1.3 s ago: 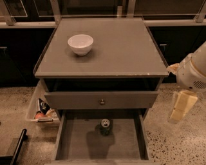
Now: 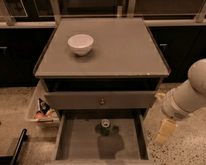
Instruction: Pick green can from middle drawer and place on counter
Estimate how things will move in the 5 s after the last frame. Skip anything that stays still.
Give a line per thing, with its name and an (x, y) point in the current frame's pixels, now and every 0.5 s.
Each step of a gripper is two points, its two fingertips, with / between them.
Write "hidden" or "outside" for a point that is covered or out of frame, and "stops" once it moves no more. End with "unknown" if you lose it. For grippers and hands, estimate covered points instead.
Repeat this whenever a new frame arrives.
robot gripper with yellow fingers: (158, 143)/(155, 95) (146, 148)/(147, 104) (139, 152)/(142, 111) (134, 155)/(138, 115) (130, 155)/(135, 117) (123, 155)/(129, 119) (118, 154)/(125, 120) (116, 154)/(123, 121) (114, 152)/(122, 119) (112, 149)/(119, 117) (109, 147)/(116, 115)

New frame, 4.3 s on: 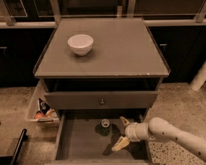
green soda can: (105, 127) (105, 127) (105, 127) (105, 127) (104, 128) (104, 128) (104, 130) (105, 128) (105, 128) (108, 125) (113, 119)
robot gripper with yellow fingers: (113, 150)/(121, 117) (110, 148)/(117, 116) (106, 146)/(113, 114) (104, 144)/(110, 114) (102, 139)/(107, 117) (101, 135)/(105, 120) (101, 135)/(105, 122) (102, 133)/(106, 120) (102, 132)/(106, 119) (105, 130)/(109, 116) (110, 124)/(114, 110)

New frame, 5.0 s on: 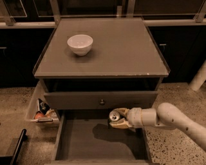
green soda can: (113, 119) (118, 112) (118, 110) (124, 100) (130, 90) (133, 72) (132, 57) (129, 54) (122, 48) stops
robot gripper with yellow fingers: (110, 124)/(114, 110) (114, 116)/(118, 102) (114, 114)/(118, 100) (120, 105)/(124, 89) (126, 95)/(129, 78) (129, 77)/(132, 58) (128, 61)/(132, 42) (125, 57)/(129, 39) (119, 51)/(123, 33) (117, 50)/(122, 34) (117, 49)/(123, 34)

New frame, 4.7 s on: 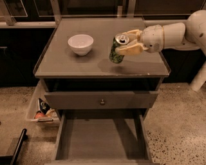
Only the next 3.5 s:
green soda can: (119, 49) (122, 48) (125, 48) (123, 46) (121, 45) (120, 45) (119, 46) (119, 48)
robot gripper with yellow fingers: (116, 50)/(121, 34) (118, 49)/(125, 34) (120, 48)/(128, 35) (118, 46)/(126, 34) (116, 45)/(124, 33) (115, 45)/(123, 33) (114, 46)/(122, 34) (113, 47)/(122, 34)

